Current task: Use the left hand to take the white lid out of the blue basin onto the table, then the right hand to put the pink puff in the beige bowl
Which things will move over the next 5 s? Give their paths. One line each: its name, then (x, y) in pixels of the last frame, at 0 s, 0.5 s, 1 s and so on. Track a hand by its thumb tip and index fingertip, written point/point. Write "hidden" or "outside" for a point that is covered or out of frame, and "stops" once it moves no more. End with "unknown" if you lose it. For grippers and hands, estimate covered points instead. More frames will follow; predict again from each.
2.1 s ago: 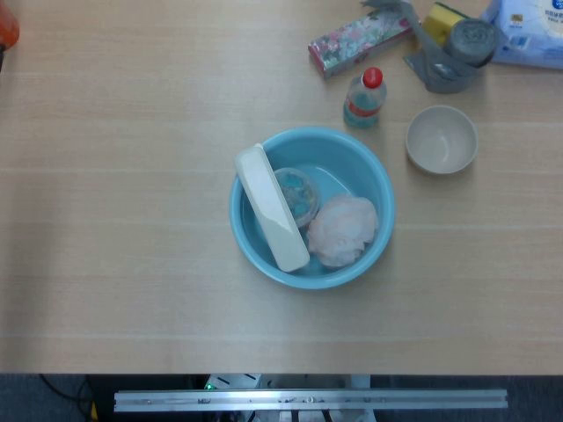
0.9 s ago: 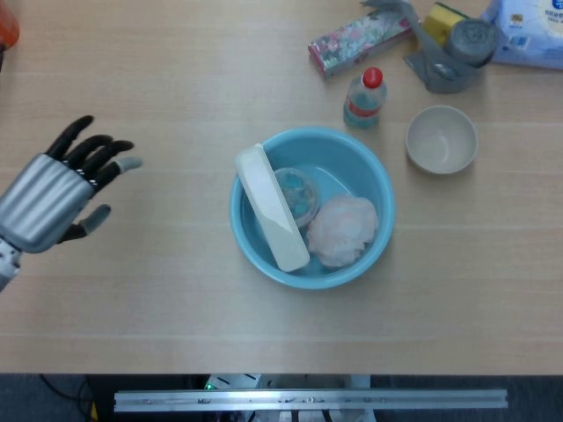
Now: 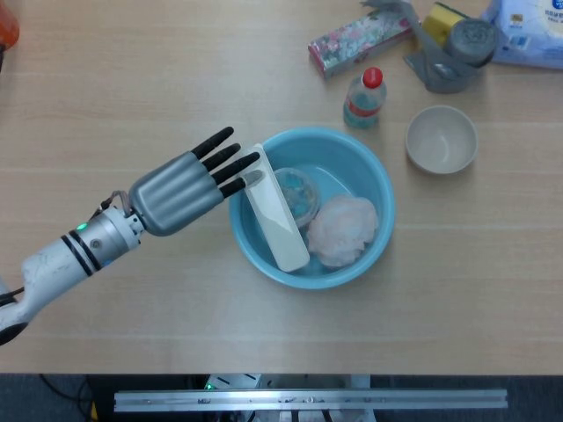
long white lid: (272, 207) (272, 207) (272, 208) (273, 210) (268, 214) (254, 211) (200, 174) (150, 126) (132, 125) (129, 130) (128, 129)
left robot hand: (209, 203)/(261, 174) (229, 194)/(274, 171) (237, 190)/(273, 173) (239, 190)/(275, 173) (235, 193)/(271, 178) (220, 191)/(255, 173) (157, 161)/(189, 134) (104, 127)/(126, 86) (91, 124)/(110, 78) (90, 126)/(112, 67) (87, 140)/(110, 72)

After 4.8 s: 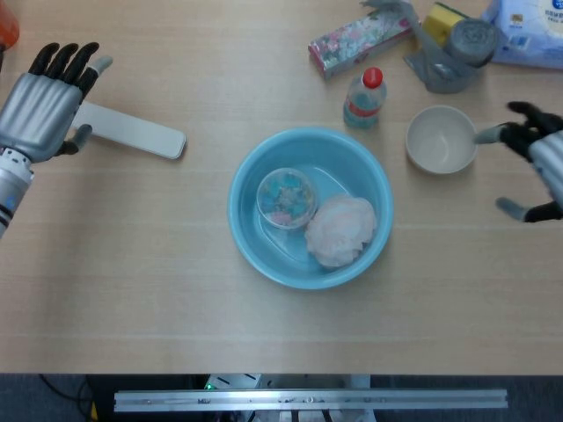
pink bath puff: (340, 230) (340, 230) (340, 230) (340, 231) (340, 230) (343, 201) (445, 150) (479, 125) (466, 129) (448, 134) (448, 134)
left robot hand: (88, 127)/(111, 60) (85, 159)/(108, 91) (74, 177)/(95, 106) (66, 184)/(87, 113) (66, 185)/(88, 113) (69, 183)/(90, 111) (81, 183)/(105, 115) (81, 183)/(106, 116) (75, 184)/(100, 116) (85, 186)/(110, 126) (108, 198)/(133, 157)
right robot hand: (498, 202)/(475, 139) (426, 232)/(389, 178) (372, 246)/(331, 201) (358, 248)/(324, 213) (353, 240)/(331, 217) (360, 211)/(352, 191) (463, 162)/(467, 147) (494, 135)/(501, 122) (487, 129)/(487, 103) (490, 133)/(467, 52) (484, 143)/(460, 55)

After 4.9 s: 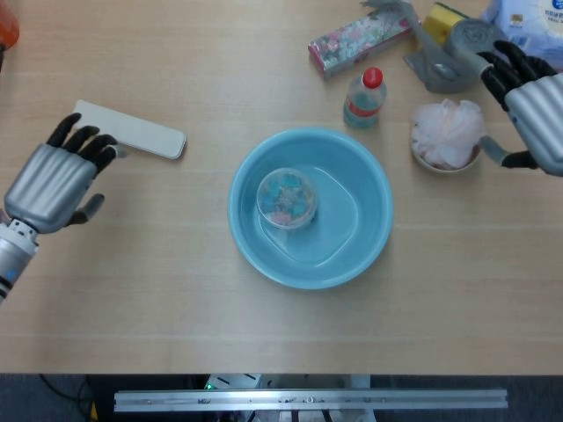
blue plastic basin: (311, 207) (311, 207) (311, 207) (326, 210) (346, 214) (362, 217) stops
clear jar of colourful clips: (287, 199) (287, 199) (287, 199) (301, 202) (319, 210) (333, 215) stops
left robot hand: (101, 196)/(125, 154) (137, 206)/(165, 170) (172, 204)/(195, 184) (217, 216)/(241, 200) (212, 204)/(239, 185) (191, 193)/(220, 171) (119, 195)/(148, 167) (103, 201)/(134, 172) (96, 201)/(128, 172) stops
right robot hand: (481, 140)/(457, 51) (494, 158)/(472, 73) (508, 166)/(492, 81) (519, 166)/(506, 80) (499, 181)/(478, 92) (469, 201)/(436, 114) (403, 233)/(350, 164) (373, 238)/(320, 175) (362, 235)/(311, 175) (363, 236)/(311, 179) (373, 238)/(321, 178)

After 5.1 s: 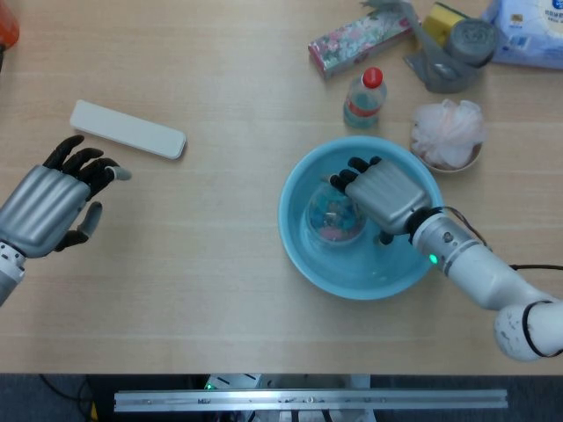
clear jar of colourful clips: (336, 215) (336, 215) (339, 229) (340, 232) (339, 233) (339, 233) (338, 232) (336, 229) (362, 200) (475, 178) (515, 210)
left robot hand: (98, 204)/(130, 176) (94, 205)/(127, 177) (94, 207)/(126, 179) (94, 210)/(127, 182) (91, 210)/(125, 181) (88, 210)/(121, 181) (85, 210)/(118, 183) (84, 209)/(117, 182) (88, 205)/(121, 177) (98, 199)/(132, 171) (99, 187)/(135, 158)
right robot hand: (375, 239)/(322, 178) (370, 236)/(318, 176) (384, 252)/(328, 191) (384, 252)/(324, 189) (374, 254)/(311, 197) (365, 256)/(301, 205) (361, 254)/(305, 210) (359, 252)/(309, 209) (383, 227)/(336, 171) (495, 214)/(460, 134) (532, 244)/(502, 169)

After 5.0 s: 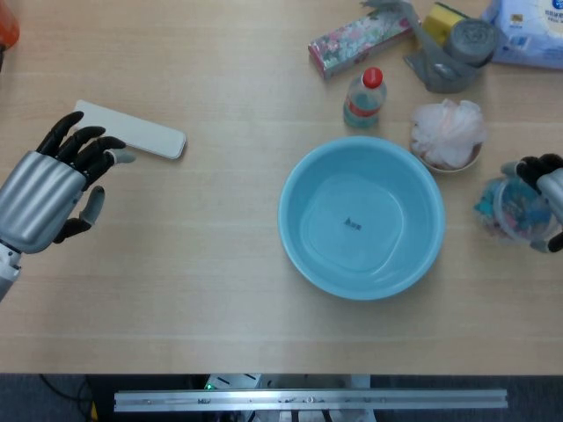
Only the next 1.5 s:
clear jar of colourful clips: (515, 210) (498, 215) (489, 215) (491, 213)
left robot hand: (99, 187)/(135, 158) (72, 185)/(105, 152) (41, 181)/(68, 142) (18, 176)/(40, 133)
right robot hand: (532, 244)/(502, 169) (515, 247)/(485, 174) (511, 243)/(483, 169) (521, 234)/(494, 156)

